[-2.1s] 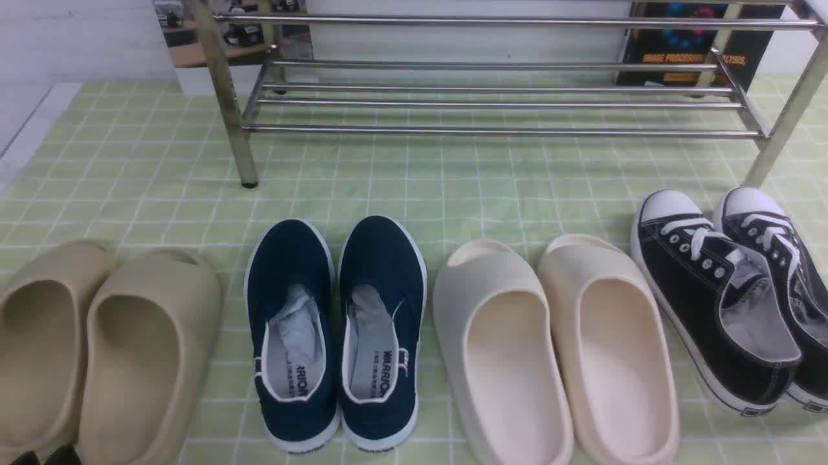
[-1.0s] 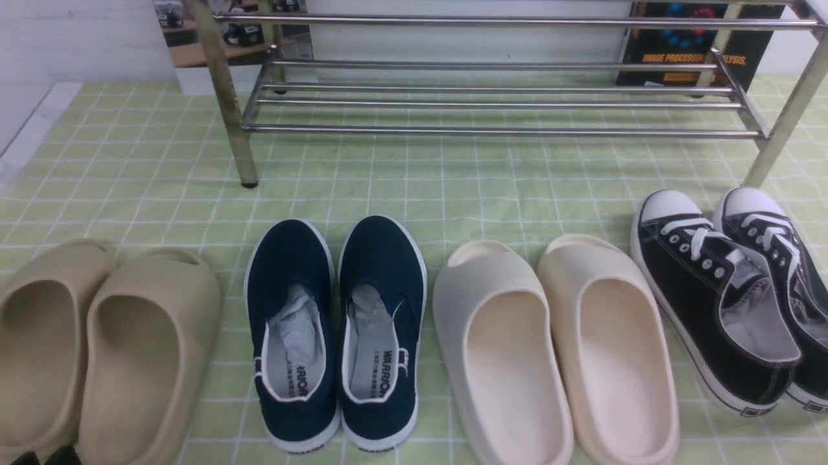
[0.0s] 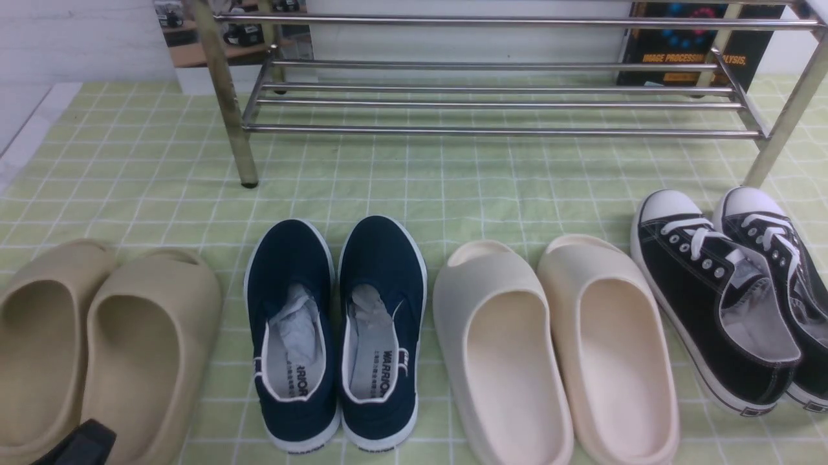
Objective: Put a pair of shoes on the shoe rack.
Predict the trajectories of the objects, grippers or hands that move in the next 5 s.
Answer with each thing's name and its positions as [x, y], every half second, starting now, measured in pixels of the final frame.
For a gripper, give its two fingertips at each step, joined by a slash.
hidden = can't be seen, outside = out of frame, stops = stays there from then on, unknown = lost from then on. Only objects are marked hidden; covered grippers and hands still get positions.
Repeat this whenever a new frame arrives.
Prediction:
navy slip-on shoe: [292, 335] [292, 335] [292, 335] [292, 335] [292, 335] [292, 335] [298, 255] [308, 182] [336, 137] [353, 108] [353, 106]
robot's left gripper: [73, 445]/[90, 429] [103, 424]/[92, 400] [70, 387]/[71, 386] [125, 377]/[125, 377] [240, 356]/[283, 352] [267, 374]/[287, 373] [257, 298]/[260, 298] [293, 185]/[295, 184] [335, 144]/[337, 144] [340, 123]/[341, 123] [336, 110]/[349, 108]

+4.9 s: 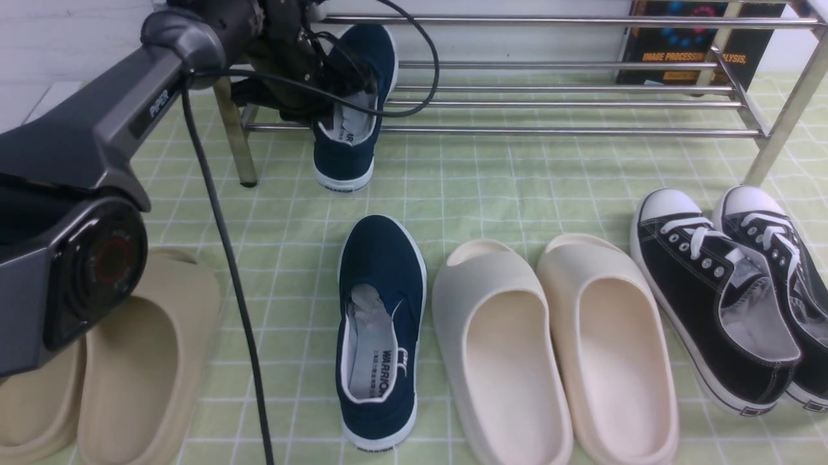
navy slip-on shoe: [353, 106] [352, 108] [352, 108] [352, 108] [348, 98] [343, 87] stops
navy slip-on shoe: [382, 332] [382, 332] [382, 332] [382, 332] [382, 332] [382, 332] [382, 332] [382, 332] [382, 332] [381, 329] [395, 252]
robot's left gripper: [339, 118]/[346, 117] [294, 69]/[316, 66] [306, 166]/[306, 166] [358, 167]/[358, 167] [349, 117]/[349, 117] [337, 131]/[337, 131] [269, 50]/[269, 50] [277, 231]/[277, 231] [334, 344]/[344, 344] [352, 378]/[384, 378] [366, 281]/[367, 281]

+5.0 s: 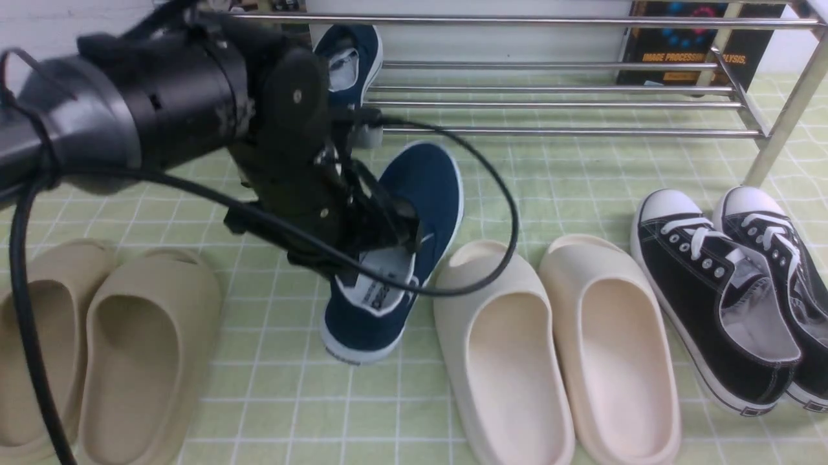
navy slip-on shoe: [395, 252] [408, 169] [419, 112] [419, 83] [418, 93] [418, 97] [418, 97] [415, 80] stops
robot's left gripper: [366, 281]/[367, 281] [395, 191]/[395, 191] [408, 122]/[409, 121] [414, 108]/[415, 108] [407, 95]/[418, 91] [367, 36]/[378, 34] [440, 164]/[440, 164] [424, 129]/[424, 129] [408, 108]/[408, 108] outside outside

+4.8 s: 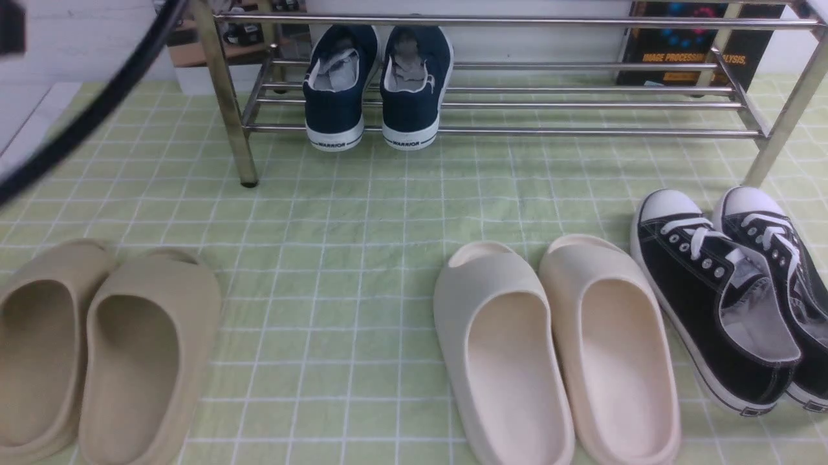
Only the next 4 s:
robot's left gripper: [36, 8]/[36, 8] outside outside [19, 371]/[19, 371] [14, 406]/[14, 406] [40, 460]/[40, 460] stops

